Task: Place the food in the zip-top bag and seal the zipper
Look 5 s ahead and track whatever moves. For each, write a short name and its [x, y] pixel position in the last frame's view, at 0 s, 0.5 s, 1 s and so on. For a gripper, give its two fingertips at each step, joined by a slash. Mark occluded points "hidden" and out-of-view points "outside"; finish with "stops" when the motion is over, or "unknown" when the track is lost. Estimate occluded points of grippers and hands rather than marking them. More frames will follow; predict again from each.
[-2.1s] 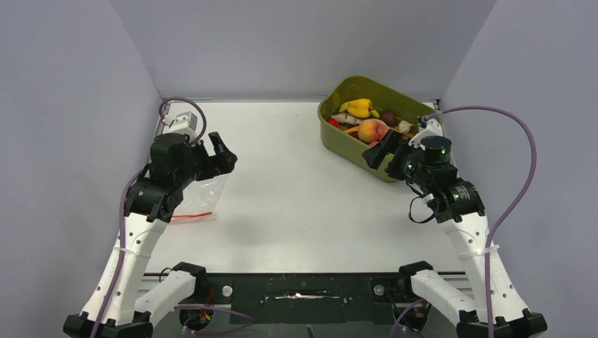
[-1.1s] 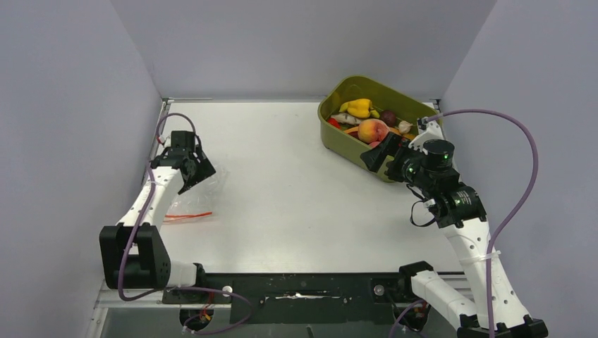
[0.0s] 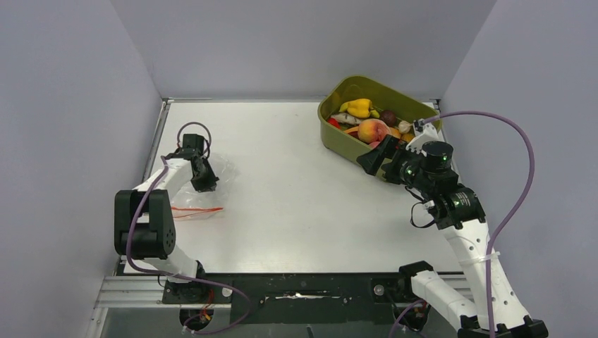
clear zip-top bag with red zipper: [203, 187] [223, 174] [241, 160] [246, 162] [247, 162] [253, 165] [292, 177] [296, 171] [294, 177] [291, 182] [292, 185]
robot's left gripper: [213, 189]/[213, 189] [234, 175]/[234, 175] [250, 161]/[250, 161] [253, 161]/[253, 161] [254, 162]/[254, 162] [254, 161]/[254, 161] [244, 161]/[254, 155] [249, 172]/[258, 179] [267, 192]/[271, 200] [271, 197]/[274, 204] [266, 202]/[270, 213]
robot's right gripper: [359, 158]/[381, 165] [347, 165]/[367, 170] [301, 178]/[312, 178] [270, 175]/[277, 176] [261, 177]/[269, 179] [266, 180]/[266, 180] [282, 166]/[282, 166] [291, 161]/[291, 161] [287, 171]/[287, 171] [287, 178]/[287, 178] [288, 181]/[288, 181]

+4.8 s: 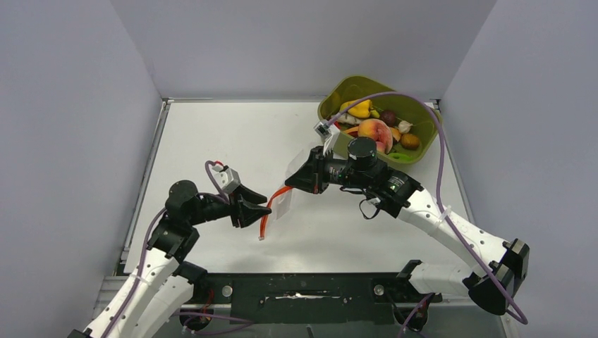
robot's left gripper: [268, 200]/[271, 208] [264, 207]/[267, 217] [264, 210]/[266, 217] [265, 212]/[266, 217] [264, 211]/[266, 216] [264, 211]/[266, 217] [266, 215]/[268, 224] [267, 218]/[268, 225] [266, 217]/[267, 224] stops

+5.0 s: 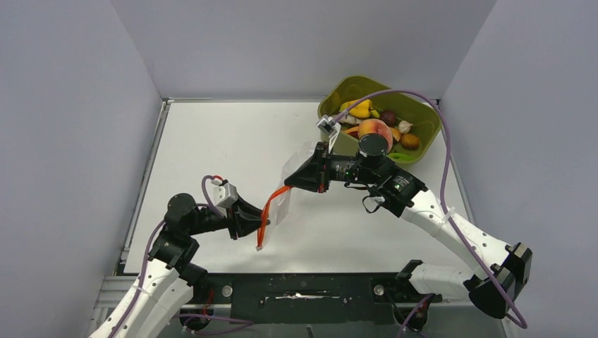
clear zip-top bag with red zipper: [284, 192] [274, 190] [264, 176] [262, 174] [261, 174] [260, 176] [259, 179] [255, 182] stops
robot's left gripper: [269, 215]/[270, 219] [268, 205]/[268, 205] [262, 182]/[262, 182] [262, 178]/[262, 178] [261, 177]/[261, 177] [261, 177]/[261, 177] [266, 176]/[266, 176] [264, 180]/[264, 180] [263, 176]/[263, 176] stops
robot's right gripper: [285, 181]/[285, 181] [288, 174]/[302, 170] [279, 180]/[298, 180] [258, 185]/[281, 182] [269, 185]/[283, 183] [296, 179]/[298, 179] [269, 168]/[288, 165] [264, 173]/[285, 169] [266, 190]/[289, 185] [279, 186]/[294, 182] [276, 187]/[288, 184]

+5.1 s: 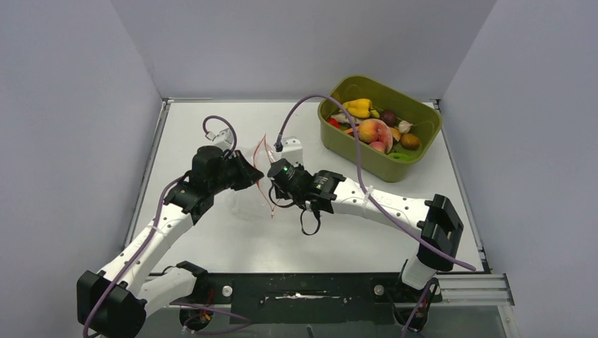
clear zip-top bag with red zipper: [253, 180] [257, 186] [260, 185] [264, 179] [268, 171] [267, 174] [261, 175] stops
robot's left gripper: [262, 174]/[262, 174] [266, 179]/[266, 179] [270, 180]/[270, 180] [256, 167]/[256, 167] [253, 170]/[253, 170] [255, 177]/[255, 177] [256, 181]/[256, 181] [255, 184]/[255, 184] stops
robot's right gripper: [282, 184]/[289, 182] [282, 167]/[293, 166] [272, 173]/[282, 171] [290, 172]/[293, 172] [295, 174]/[297, 174] [285, 177]/[294, 177] [282, 161]/[301, 158] [335, 130]/[355, 129] [363, 122]/[388, 124] [357, 123]/[380, 124] [357, 127]/[379, 128]

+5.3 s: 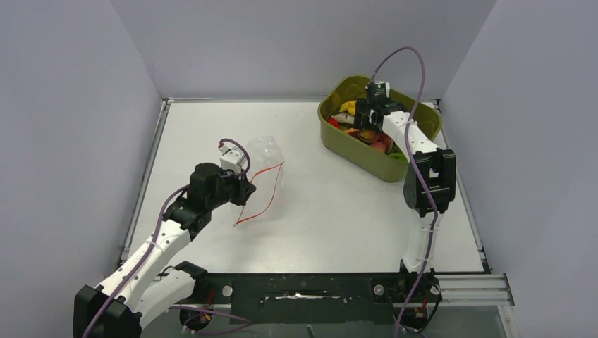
orange-pink peach: [371, 130] [371, 129] [379, 123] [377, 141] [326, 156] [288, 165] [280, 172] [283, 179] [262, 189] [245, 195] [238, 196]
robot's left gripper: [255, 187]/[255, 187] [255, 186]/[255, 186] [254, 182]/[254, 182] [257, 176]/[257, 176] [259, 178]/[259, 178] [262, 179]/[262, 179] [265, 178]/[265, 178] [266, 174]/[266, 174] [266, 173]/[266, 173] [263, 174]/[263, 174] [259, 181]/[259, 181]
robot's right gripper: [362, 126]/[379, 127] [365, 126]/[381, 127] [375, 122]/[392, 123] [369, 134]/[387, 135] [320, 152]/[335, 150] [283, 163]/[295, 160] [272, 171]/[285, 168] [277, 174]/[291, 172] [275, 178]/[294, 175] [281, 168]/[300, 164] [340, 130]/[362, 130]

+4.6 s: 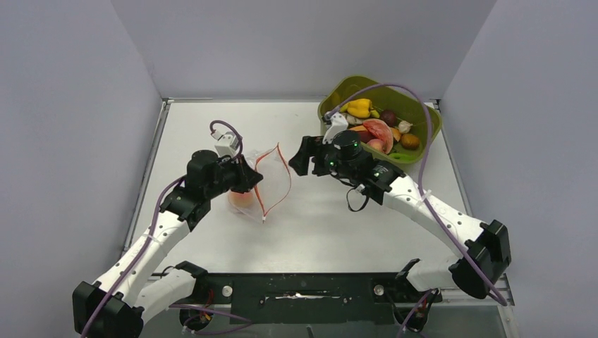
watermelon slice: [380, 134] [380, 134] [380, 134] [380, 134] [380, 134] [380, 134] [380, 134] [377, 133] [379, 130] [387, 122] [396, 118]
robot's right gripper: [292, 161]/[312, 158] [352, 123]/[375, 124] [377, 125]/[396, 123] [394, 129]/[406, 128] [386, 127]/[397, 125] [382, 127]/[390, 125] [379, 127]/[387, 125] [382, 126]/[384, 125] [385, 123]/[387, 122] [395, 114]/[397, 114] [406, 113]/[408, 113]

